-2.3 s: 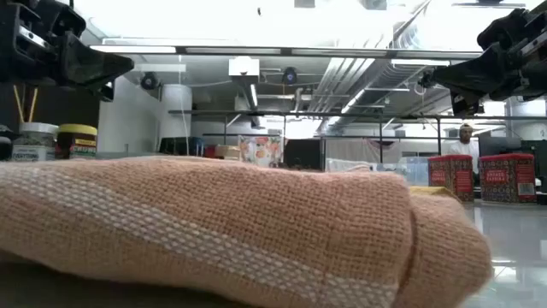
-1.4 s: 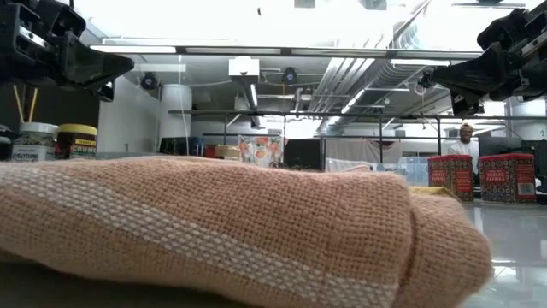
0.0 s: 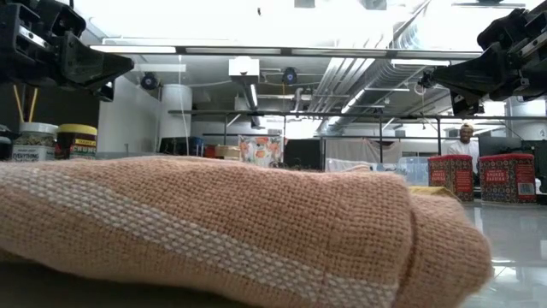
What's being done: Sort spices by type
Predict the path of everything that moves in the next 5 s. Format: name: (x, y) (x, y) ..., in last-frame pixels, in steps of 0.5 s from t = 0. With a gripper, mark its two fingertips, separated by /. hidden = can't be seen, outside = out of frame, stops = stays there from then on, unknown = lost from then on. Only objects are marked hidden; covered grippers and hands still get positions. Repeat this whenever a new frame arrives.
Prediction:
red smoked paprika tin: (450, 179) (450, 179) (450, 179) (450, 179) (450, 179) (450, 179) (450, 179) (450, 179) (450, 179) (450, 179) (437, 132)
robot's right gripper: (431, 79)/(431, 79) (431, 79)/(431, 79) (431, 79)/(431, 79) (431, 78)/(431, 79) (431, 78)/(431, 78) (429, 17)/(429, 17) (379, 42)/(380, 43) (424, 111)/(453, 111) (433, 161)/(467, 158) (431, 177)/(463, 172) (440, 142)/(458, 141)

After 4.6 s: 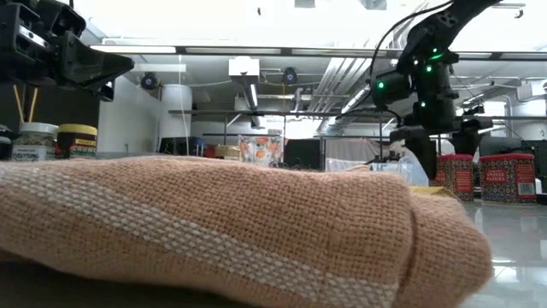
red smoked paprika tin: (450, 179) (434, 121) (410, 139) (395, 153) (395, 162) (394, 170) (394, 175) stops
robot's right gripper: (433, 180)/(464, 175) (423, 115)/(441, 117) (393, 123)/(409, 122) (387, 163)/(402, 161) (380, 163)/(406, 160) (374, 112)/(398, 118) (450, 25)/(459, 55) outside outside outside (462, 76)/(496, 84)

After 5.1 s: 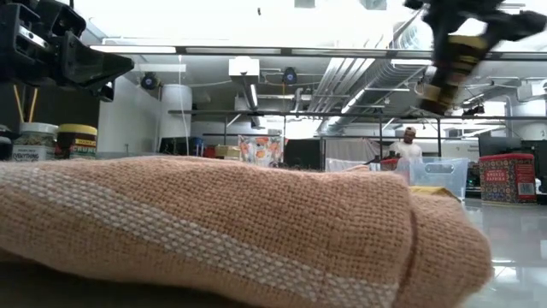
dark jar with yellow lid: (451, 74) (390, 96) (486, 33) hidden hidden hidden hidden hidden hidden hidden hidden
robot's right gripper: (431, 67)/(459, 76) (374, 86)/(391, 94) outside/(503, 20) outside outside outside outside outside outside outside outside/(303, 14)

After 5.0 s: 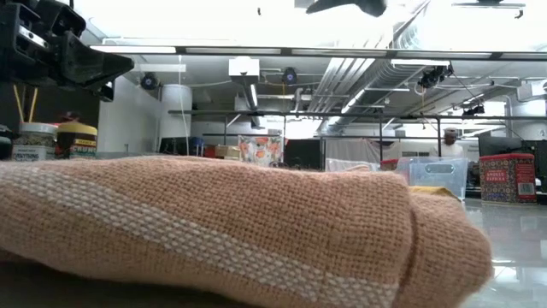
dark jar with yellow lid: (75, 159) (75, 159) (75, 159) (75, 159) (75, 159) (75, 159) (74, 159) (74, 159) (83, 152) (131, 120) (182, 96)
robot's left gripper: (133, 66)/(133, 66) outside (191, 54)/(198, 42) (103, 102)/(113, 93) (83, 115)/(90, 109) (80, 123)/(84, 121) (56, 136)/(59, 137) (69, 145)/(73, 145) (70, 145)/(73, 145) (144, 102)/(149, 95) (171, 90)/(177, 82)
robot's right gripper: outside/(303, 14) (288, 21)/(307, 47) (293, 40)/(306, 63) (293, 39)/(306, 63) (290, 38)/(304, 61) (291, 39)/(305, 62) (292, 41)/(306, 63) (292, 41)/(306, 63) (292, 41)/(306, 64) (300, 2)/(310, 29) (312, 8)/(323, 34)

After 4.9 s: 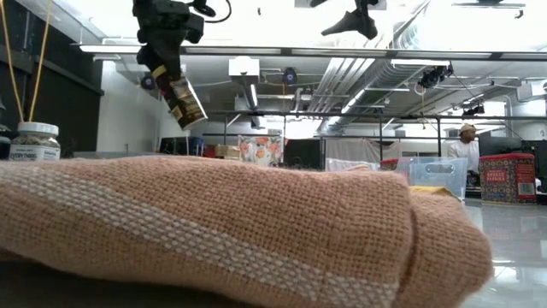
dark jar with yellow lid: (180, 96) (188, 96) (188, 91) (187, 87) (187, 84) (188, 82) (190, 77) (201, 58) (226, 33) (258, 17) (265, 23)
robot's left gripper: (170, 89)/(176, 81) (179, 89)/(185, 81) (181, 90)/(190, 82) (178, 81)/(185, 72) (176, 78)/(182, 69) (176, 75)/(184, 65) (175, 76)/(185, 66) (172, 67)/(180, 56) (215, 37)/(215, 15) (251, 26)/(237, 7) (252, 28)/(242, 12)
robot's right gripper: (311, 6)/(322, 33) (312, 13)/(324, 37) (315, 23)/(328, 42) (309, 17)/(324, 37) (309, 12)/(320, 35) outside/(316, 26) (309, 0)/(316, 27) outside/(308, 17) outside outside/(343, 3) (289, 13)/(299, 46)

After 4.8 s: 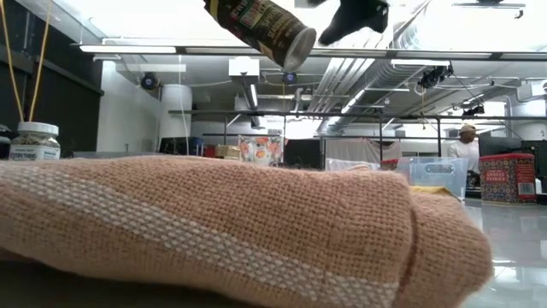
dark jar with yellow lid: (261, 25) (272, 21) (284, 16) (334, 9) hidden hidden hidden hidden hidden hidden hidden
robot's left gripper: (252, 25)/(239, 8) (262, 25)/(254, 9) (274, 15)/(268, 0) (261, 1)/outside (231, 20)/outside (229, 26)/outside (229, 29)/outside (229, 30)/outside (230, 29)/outside (238, 16)/outside (238, 16)/outside
robot's right gripper: (309, 10)/(319, 46) (267, 7)/(277, 38) (268, 17)/(274, 39) (307, 19)/(308, 36) outside outside outside outside outside outside outside

